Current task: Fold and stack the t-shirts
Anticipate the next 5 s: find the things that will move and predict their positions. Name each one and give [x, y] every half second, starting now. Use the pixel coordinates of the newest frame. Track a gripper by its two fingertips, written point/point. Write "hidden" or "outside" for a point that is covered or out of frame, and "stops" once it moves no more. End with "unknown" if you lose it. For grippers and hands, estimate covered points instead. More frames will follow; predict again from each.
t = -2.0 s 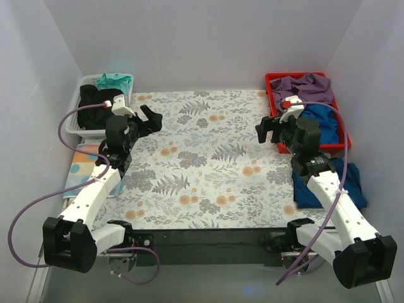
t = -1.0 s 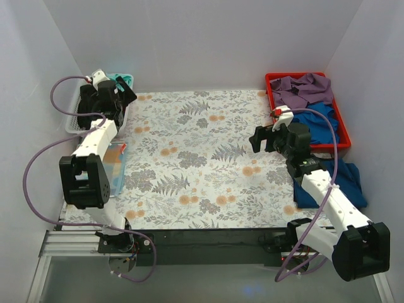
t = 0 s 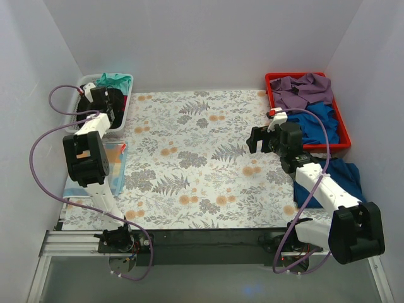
black t-shirt: [100, 107] [100, 107] [102, 97] [152, 105] [191, 152] [191, 154] [191, 155] [192, 155] [210, 155] [212, 158] [213, 158]
robot's left gripper: [107, 115]/[118, 106] [115, 113]/[115, 113] [106, 76]/[106, 76] [165, 78]/[165, 78] [166, 134]/[169, 133] [154, 144]/[165, 137] [151, 151]/[162, 144] [149, 152]/[160, 145] [157, 158]/[164, 154] [175, 171]/[182, 169] [180, 167]/[180, 167]
robot's right gripper: [247, 140]/[266, 136] [248, 140]/[267, 136] [250, 139]/[270, 136] [255, 135]/[276, 133] [243, 151]/[262, 149] [230, 165]/[249, 159] [217, 173]/[232, 166] [221, 166]/[221, 166] [244, 134]/[244, 134] [248, 142]/[248, 142] [249, 146]/[249, 146]

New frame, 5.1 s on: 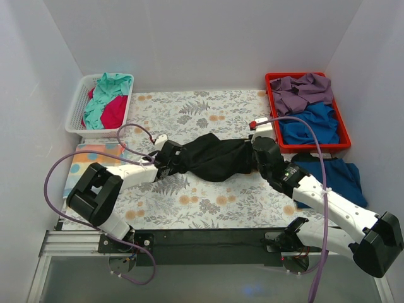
black t-shirt: [213, 158] [206, 154] [202, 141] [196, 152] [194, 157] [197, 151] [201, 145] [201, 145] [200, 147] stops
robot's left gripper: [178, 168]/[178, 168] [156, 131]/[156, 131] [118, 108]/[118, 108] [111, 95]/[111, 95] [159, 96]/[159, 96] [162, 78]/[179, 73] [196, 148]/[212, 146] [206, 196]/[220, 196] [212, 203]/[226, 204] [193, 198]/[207, 196] [177, 187]/[191, 184]
robot's right gripper: [250, 145]/[250, 145] [266, 136]/[266, 136] [295, 120]/[295, 120] [299, 117]/[299, 117] [265, 147]/[265, 147] [266, 150]/[266, 150] [262, 154]/[262, 154] [262, 159]/[262, 159] stops

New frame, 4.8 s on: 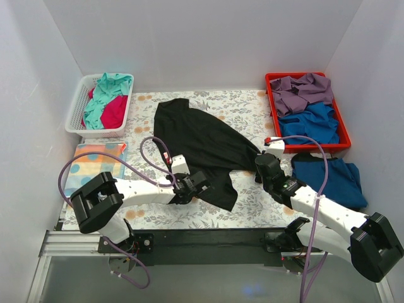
black t-shirt: [199, 149] [199, 147] [197, 143] [195, 143] [195, 143] [195, 143] [195, 143] [193, 144] [189, 148] stops
robot's left gripper: [180, 192]/[194, 188] [176, 181]/[189, 177] [152, 168]/[164, 162] [154, 170]/[167, 164] [171, 199]/[184, 195] [172, 200]/[182, 196] [175, 196]/[176, 195] [155, 190]/[155, 190] [132, 175]/[132, 175] [121, 167]/[121, 167] [121, 167]/[121, 167]
robot's right gripper: [262, 162]/[262, 162] [264, 162]/[264, 162] [262, 165]/[262, 165] [259, 165]/[259, 165] [258, 167]/[258, 167] [258, 167]/[258, 167] [258, 167]/[258, 167] [257, 169]/[258, 169] [250, 188]/[259, 187] [252, 193]/[257, 193] [254, 191]/[254, 191]

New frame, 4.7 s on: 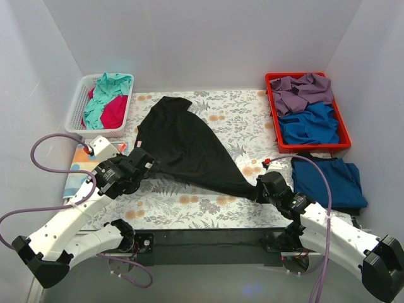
black t-shirt: [187, 152] [190, 146] [188, 141] [181, 137] [196, 132] [200, 91] [202, 110] [206, 117] [212, 90] [209, 118] [210, 140]
robot's left gripper: [120, 167]/[120, 167] [123, 156]/[123, 156] [111, 110]/[111, 110] [81, 73]/[81, 73] [132, 33]/[132, 33] [92, 24]/[92, 24] [94, 24]/[94, 24] [127, 20]/[127, 20] [112, 11]/[112, 11] [142, 148]/[142, 148] [143, 170]/[143, 170]
robot's right gripper: [253, 192]/[255, 192] [254, 172]/[254, 172] [272, 122]/[272, 122] [304, 97]/[304, 97] [287, 82]/[287, 82] [302, 80]/[302, 80] [315, 74]/[315, 74] [289, 76]/[289, 76] [294, 66]/[294, 66] [268, 163]/[268, 163] [268, 179]/[268, 179]

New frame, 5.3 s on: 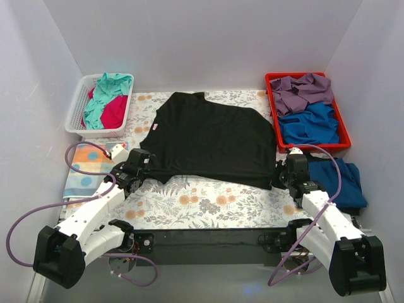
black t-shirt: [210, 140] [211, 137] [211, 133] [209, 135] [207, 146] stops
robot's left gripper: [142, 173]/[142, 173] [144, 153]/[144, 153] [142, 143]/[142, 143] [130, 150]/[130, 150] [132, 151]/[132, 151] [147, 138]/[147, 138] [153, 140]/[153, 140] [160, 129]/[161, 129] [149, 137]/[162, 131] [146, 171]/[156, 165] [135, 176]/[144, 169]
robot's right gripper: [269, 178]/[269, 178] [272, 169]/[272, 169] [273, 158]/[273, 158] [274, 169]/[274, 169] [274, 175]/[274, 175] [272, 169]/[272, 169] [268, 171]/[268, 171] [268, 171]/[268, 171] [267, 167]/[273, 168] [255, 184]/[260, 185] [254, 181]/[258, 182]

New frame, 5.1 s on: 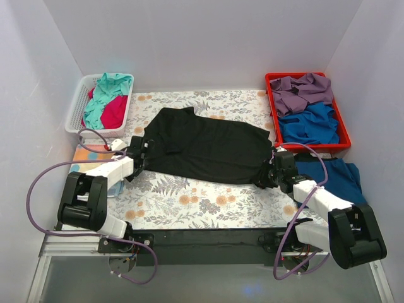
black t-shirt: [205, 148] [206, 148] [206, 149] [206, 149] [206, 149] [206, 149] [206, 149] [206, 149] [208, 148] [216, 143] [218, 141]
robot's left gripper: [132, 176]/[140, 169] [129, 181]/[136, 172] [141, 162]/[148, 154] [164, 157]/[172, 152] [171, 156]/[173, 155] [178, 145]/[178, 145] [178, 142]/[183, 141] [170, 143]/[174, 142] [171, 151]/[173, 150] [176, 141]/[178, 141] [179, 136]/[180, 136]
robot's right gripper: [254, 179]/[258, 180] [264, 179]/[268, 181] [271, 172]/[275, 174] [266, 171]/[270, 172] [266, 171]/[270, 172] [266, 172]/[270, 173] [265, 172]/[269, 173] [263, 172]/[267, 173] stops

